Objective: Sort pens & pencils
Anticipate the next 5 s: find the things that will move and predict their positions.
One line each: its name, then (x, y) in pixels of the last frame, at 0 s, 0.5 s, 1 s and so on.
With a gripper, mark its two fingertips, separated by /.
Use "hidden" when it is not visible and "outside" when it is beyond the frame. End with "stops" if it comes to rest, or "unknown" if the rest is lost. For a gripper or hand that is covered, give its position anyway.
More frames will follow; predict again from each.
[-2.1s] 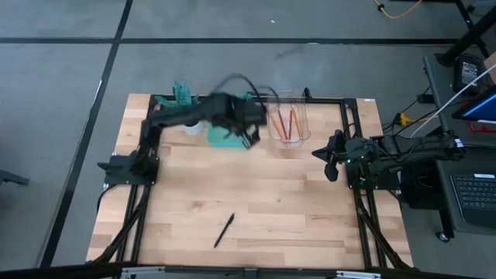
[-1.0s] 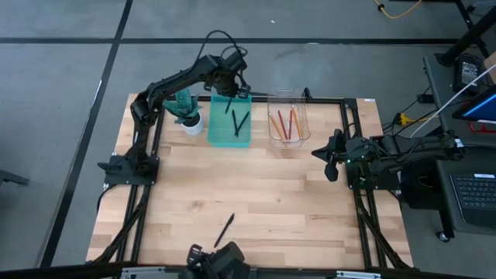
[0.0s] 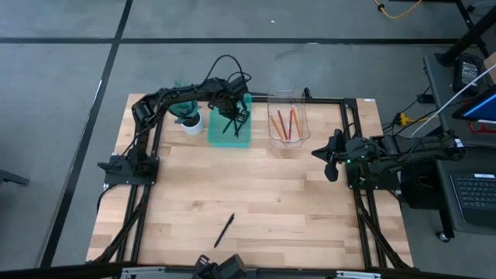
black pen: (224, 230) (224, 230) (224, 230) (224, 230) (224, 230) (224, 230) (224, 230) (224, 230) (224, 230) (223, 233) (206, 211)
robot's left gripper: (234, 119)/(234, 119) (236, 118)/(237, 119) (236, 112)/(240, 114) (245, 123)/(248, 127) (237, 147)/(239, 152) (227, 172)/(229, 177) (225, 207)/(227, 213) (227, 221)/(230, 226) (229, 220)/(231, 223) (227, 222)/(229, 225) (230, 206)/(232, 209)

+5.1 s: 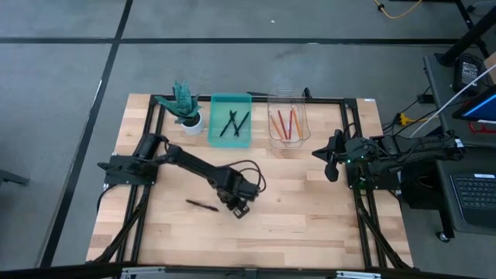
black pen: (202, 205) (202, 205) (202, 205) (202, 205) (202, 205) (202, 205) (202, 205) (203, 205) (204, 204) (206, 200) (213, 180)
robot's left gripper: (229, 201)/(232, 204) (206, 189)/(207, 193) (195, 197)/(195, 201) (193, 189)/(193, 193) (199, 191)/(199, 197) (203, 201)/(201, 208) (205, 203)/(204, 209) (207, 202)/(209, 206) (210, 200)/(210, 200) (209, 200)/(210, 201) (212, 196)/(212, 196)

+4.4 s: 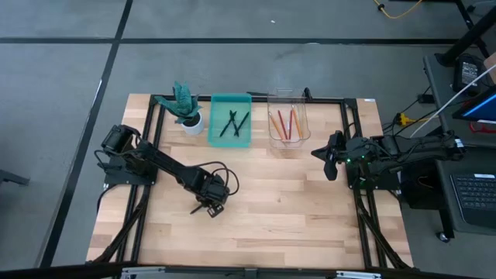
black pen: (205, 204) (212, 184) (219, 163) (225, 134) (227, 110) (229, 112) (229, 115) (231, 120) (229, 123) stops
robot's left gripper: (210, 200)/(210, 200) (211, 198)/(211, 198) (218, 175)/(218, 175) (232, 128)/(232, 128) (232, 99)/(232, 99) (233, 107)/(233, 107) (234, 111)/(234, 111) (236, 116)/(236, 116) (236, 121)/(236, 121) stops

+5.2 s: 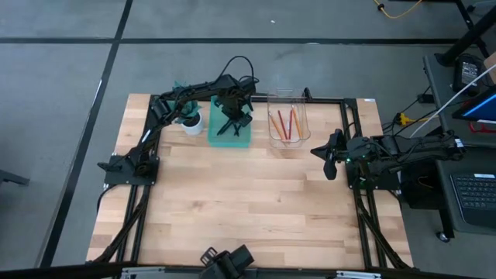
robot's left gripper: (234, 121)/(237, 123) (232, 104)/(234, 107) (224, 90)/(227, 93) (223, 89)/(226, 93) (197, 78)/(199, 82) (178, 89)/(181, 93) (172, 104)/(174, 107) (182, 118)/(184, 121) (190, 129)/(191, 132) stops
robot's right gripper: (311, 152)/(311, 151) (311, 152)/(311, 151) (310, 155)/(311, 154) (317, 136)/(317, 135) (336, 125)/(336, 124) (334, 127)/(334, 126) (321, 139)/(321, 138) (320, 150)/(319, 149) (315, 154)/(315, 153) (311, 154)/(311, 153) (310, 152)/(310, 151)

